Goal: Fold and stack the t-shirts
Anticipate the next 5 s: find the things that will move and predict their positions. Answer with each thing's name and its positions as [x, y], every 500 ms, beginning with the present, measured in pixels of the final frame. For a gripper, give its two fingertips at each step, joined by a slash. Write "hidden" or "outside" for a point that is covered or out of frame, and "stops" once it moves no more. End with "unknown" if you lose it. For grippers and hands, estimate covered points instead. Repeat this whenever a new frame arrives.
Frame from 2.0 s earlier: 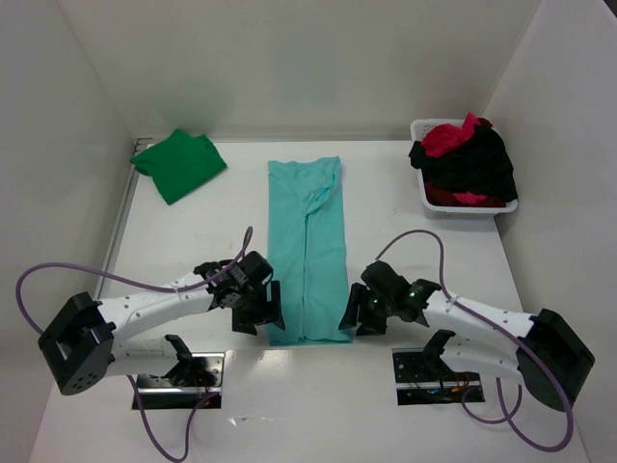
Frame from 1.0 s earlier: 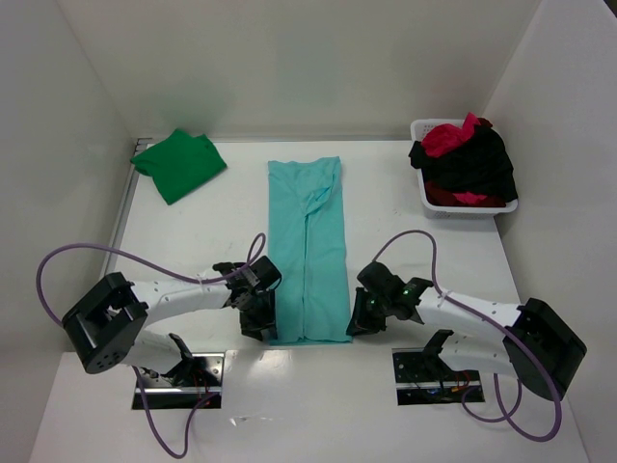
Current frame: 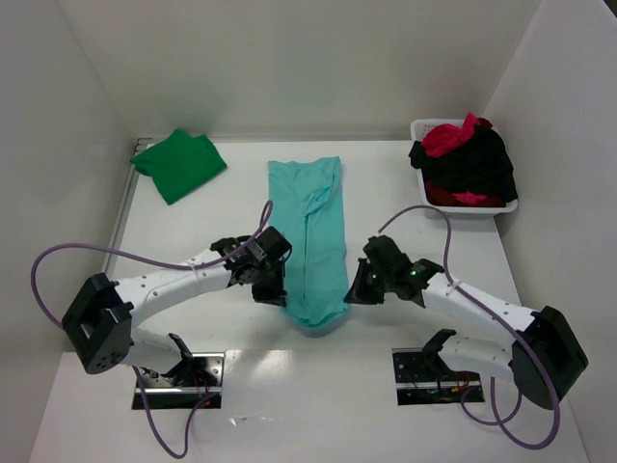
turquoise t-shirt: [308, 240] [305, 227] [305, 218] stops
robot's left gripper: [283, 304]/[283, 304] [271, 260]/[271, 260] [268, 230]/[268, 230] [274, 224]/[279, 224] [252, 207]/[275, 205] [278, 235]/[278, 235] [282, 224]/[285, 224] [277, 207]/[287, 207] [248, 181]/[275, 179] [246, 217]/[273, 214] [250, 262]/[276, 257]
robot's right gripper: [346, 301]/[346, 301] [340, 260]/[340, 260] [335, 219]/[335, 219] [336, 218]/[340, 220] [337, 203]/[347, 207] [326, 227]/[326, 227] [323, 232]/[324, 232] [318, 212]/[319, 212] [339, 178]/[353, 183] [346, 213]/[368, 220] [334, 260]/[354, 265]

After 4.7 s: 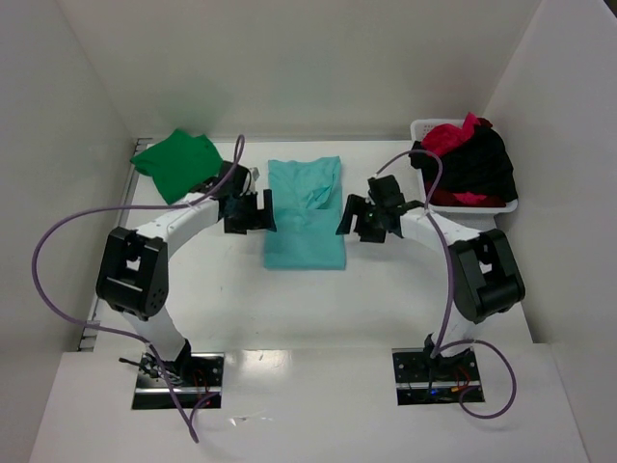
turquoise t-shirt: [305, 215] [305, 215] [305, 215] [305, 215] [306, 217] [305, 225] [303, 226] [304, 218] [307, 209] [306, 197] [303, 195]
robot's left gripper: [247, 232]/[274, 229] [254, 266]/[279, 262] [258, 268]/[278, 265] [263, 270]/[273, 268] [268, 269]/[268, 269] [265, 274]/[265, 274] [259, 270]/[259, 270] [257, 223]/[257, 223] [267, 191]/[267, 191] [266, 173]/[268, 172] [251, 173]/[275, 167]
robot's right gripper: [338, 232]/[360, 238] [335, 266]/[353, 271] [336, 263]/[348, 267] [337, 262]/[342, 264] [340, 265]/[340, 265] [345, 265]/[345, 265] [347, 261]/[347, 261] [339, 207]/[339, 207] [341, 188]/[341, 188] [339, 172]/[341, 173] [331, 161]/[355, 170]

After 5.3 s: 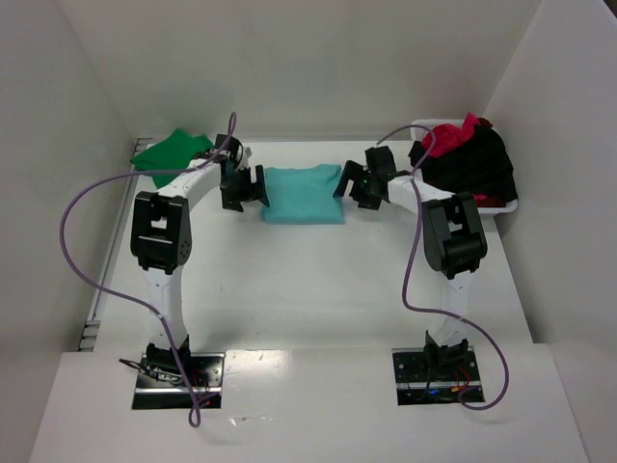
turquoise t-shirt: [303, 195] [302, 196] [301, 203] [302, 223] [299, 242] [299, 245] [300, 245] [301, 246] [298, 242] [291, 236] [270, 199]
robot's left gripper: [244, 210]/[268, 204] [254, 217]/[271, 213] [266, 223]/[266, 223] [260, 237]/[260, 237] [244, 255]/[266, 251] [242, 245]/[269, 241] [255, 244]/[279, 240] [263, 240]/[286, 236] [265, 239]/[281, 236] [271, 238]/[271, 238] [247, 175]/[247, 175]
robot's right gripper: [334, 196]/[357, 205] [328, 210]/[340, 214] [332, 221]/[334, 222] [338, 239]/[338, 239] [334, 249]/[356, 258] [334, 240]/[358, 249] [342, 230]/[368, 243] [349, 223]/[374, 237] [350, 222]/[375, 236] [350, 221]/[375, 235] [358, 206]/[384, 220]

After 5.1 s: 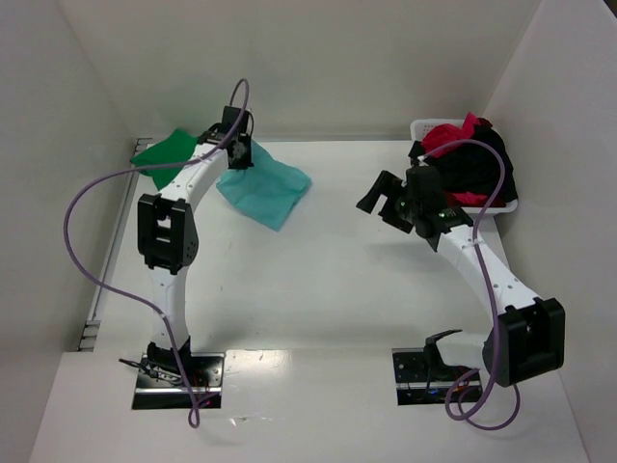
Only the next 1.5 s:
turquoise t-shirt: [263, 187] [216, 142] [191, 145] [176, 153]
robot's left gripper: [242, 167]/[242, 167] [195, 128]/[195, 128] [160, 136]/[160, 136] [140, 150]/[140, 150]

